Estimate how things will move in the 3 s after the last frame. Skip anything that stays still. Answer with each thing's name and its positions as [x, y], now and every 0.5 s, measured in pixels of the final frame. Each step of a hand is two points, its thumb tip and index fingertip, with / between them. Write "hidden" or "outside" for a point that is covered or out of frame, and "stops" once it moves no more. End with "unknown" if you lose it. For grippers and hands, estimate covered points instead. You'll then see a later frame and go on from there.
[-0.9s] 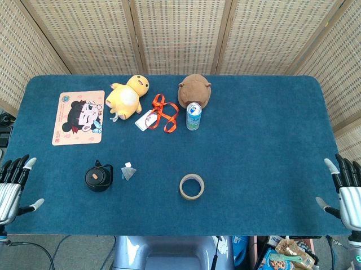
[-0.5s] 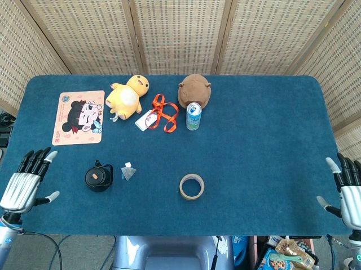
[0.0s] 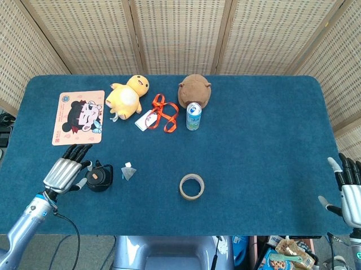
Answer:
black teapot lid: [95, 177] [95, 177] [95, 177] [95, 177] [93, 172] [77, 165] [74, 168]
left robot hand: [86, 179]/[90, 168] [89, 178]/[93, 169] [91, 180]/[95, 171] [92, 180]/[96, 174] [90, 175]/[92, 169] [76, 167]/[77, 161] [71, 171]/[73, 159]

